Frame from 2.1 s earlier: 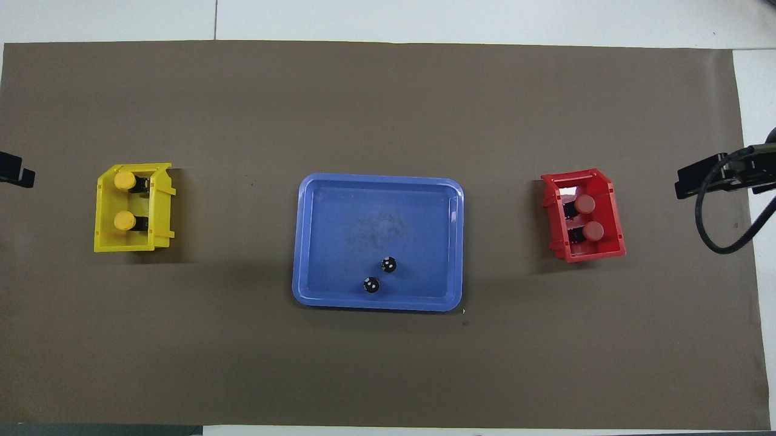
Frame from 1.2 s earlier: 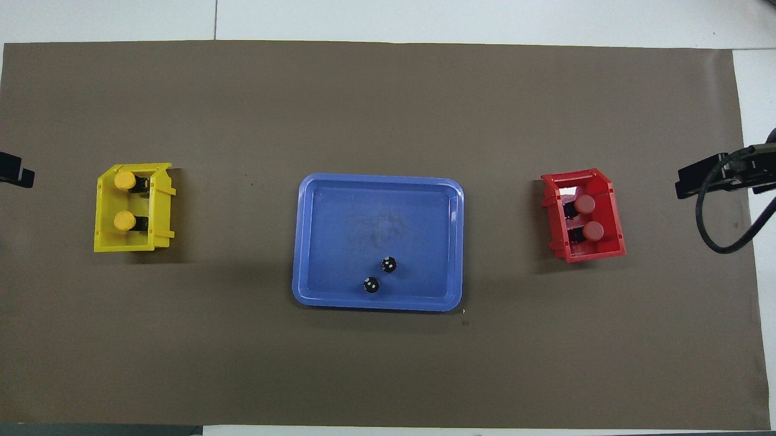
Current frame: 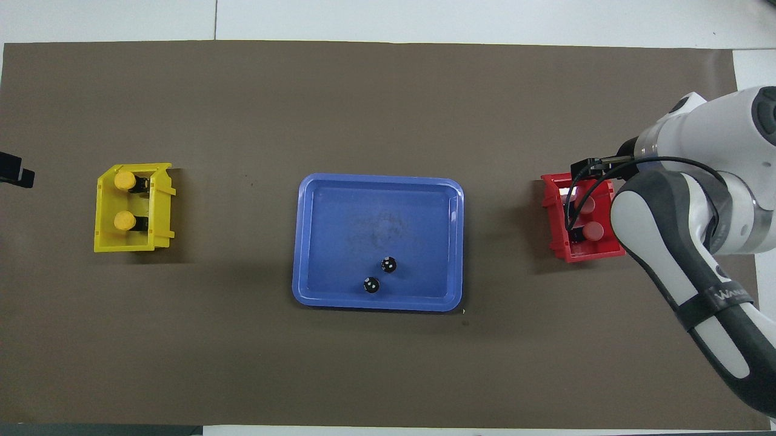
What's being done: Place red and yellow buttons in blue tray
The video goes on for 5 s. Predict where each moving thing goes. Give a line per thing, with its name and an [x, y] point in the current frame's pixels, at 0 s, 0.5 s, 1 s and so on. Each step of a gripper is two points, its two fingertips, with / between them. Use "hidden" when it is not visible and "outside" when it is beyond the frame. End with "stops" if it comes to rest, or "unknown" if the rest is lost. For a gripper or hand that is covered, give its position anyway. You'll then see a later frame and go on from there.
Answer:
red button: [581, 206] [581, 206] [581, 206] [581, 206] hidden [473, 180] hidden hidden [387, 226] stops
yellow button: [130, 182] [130, 182] [130, 182] [130, 182] [130, 182] [130, 182] [130, 182] [130, 182] [120, 175] [85, 148] [286, 192]
robot's left gripper: [24, 179]/outside [24, 179]/outside [26, 181]/outside [27, 183]/outside [31, 160]/outside [94, 166]/[52, 166] [133, 167]/[96, 169] [140, 171]/[106, 174] [136, 175]/[118, 176] [117, 142]/[94, 145] [294, 186]/[275, 190]
robot's right gripper: [618, 172]/[576, 175] [600, 188]/[566, 190] [596, 194]/[566, 197] [588, 200]/[570, 203] [608, 179]/[588, 183] [461, 181]/[439, 181] [391, 215]/[372, 214] [395, 221]/[376, 220] [440, 201]/[400, 199] [589, 203]/[547, 209] [605, 214]/[569, 220]

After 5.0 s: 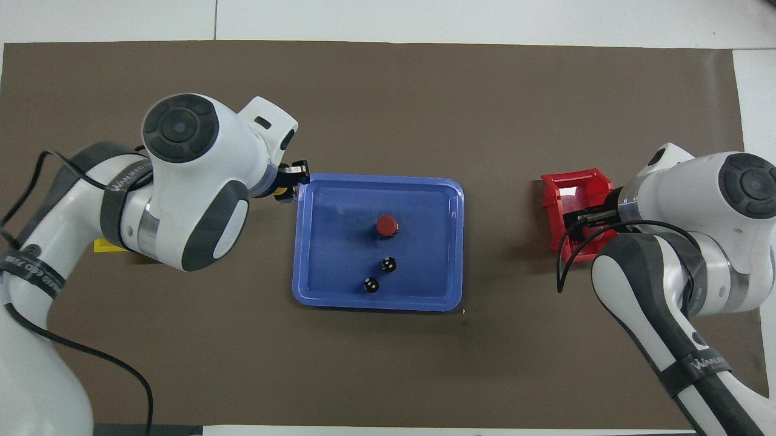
red button: [588, 233] [588, 233] [588, 233] hidden hidden hidden hidden hidden [430, 231] stops
yellow button: [283, 190] [326, 216] [342, 226] [348, 230] stops
robot's left gripper: [290, 183]/[270, 187] [347, 219]/[329, 222] [356, 222]/[334, 226] [287, 197]/[238, 207] [154, 182]/[105, 186] [144, 197]/[97, 197] [134, 208]/[97, 209] [127, 212]/[94, 214] [131, 214]/[99, 216] [134, 216]/[103, 217] [130, 213]/[110, 214]
robot's right gripper: [606, 213]/[570, 220] [609, 214]/[575, 221] [604, 221]/[573, 228] [604, 225]/[585, 230] [550, 183]/[529, 186] [442, 206]/[422, 206] [444, 217]/[425, 217] [444, 226]/[421, 227] [525, 193]/[475, 186] [684, 184]/[621, 178] [710, 197]/[643, 192]

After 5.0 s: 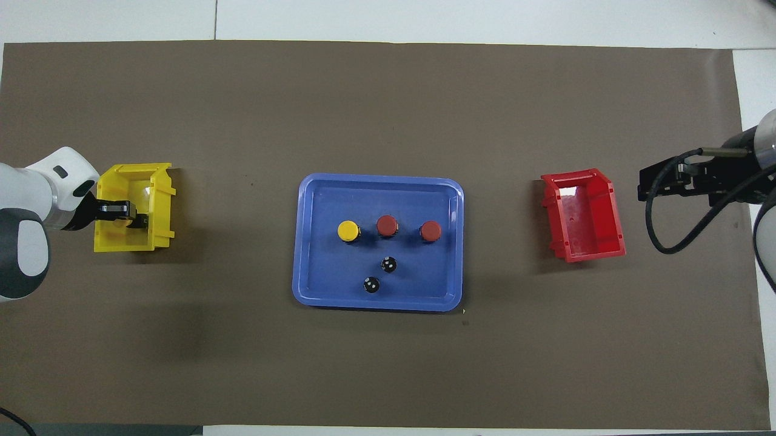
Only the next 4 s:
yellow button: [130, 222] [202, 207] [273, 195] [318, 221] [314, 230] stops
robot's left gripper: [129, 212]/[109, 212] [116, 170]/[92, 173] [279, 185]/[258, 191] [324, 213]/[305, 218] [319, 222]/[300, 227] [320, 222]/[288, 229] [280, 210]/[229, 219] [176, 186]/[115, 191] [71, 186]/[5, 188]
robot's right gripper: [712, 198]/[645, 193] [750, 197]/[683, 190] [764, 200]/[697, 191] stops

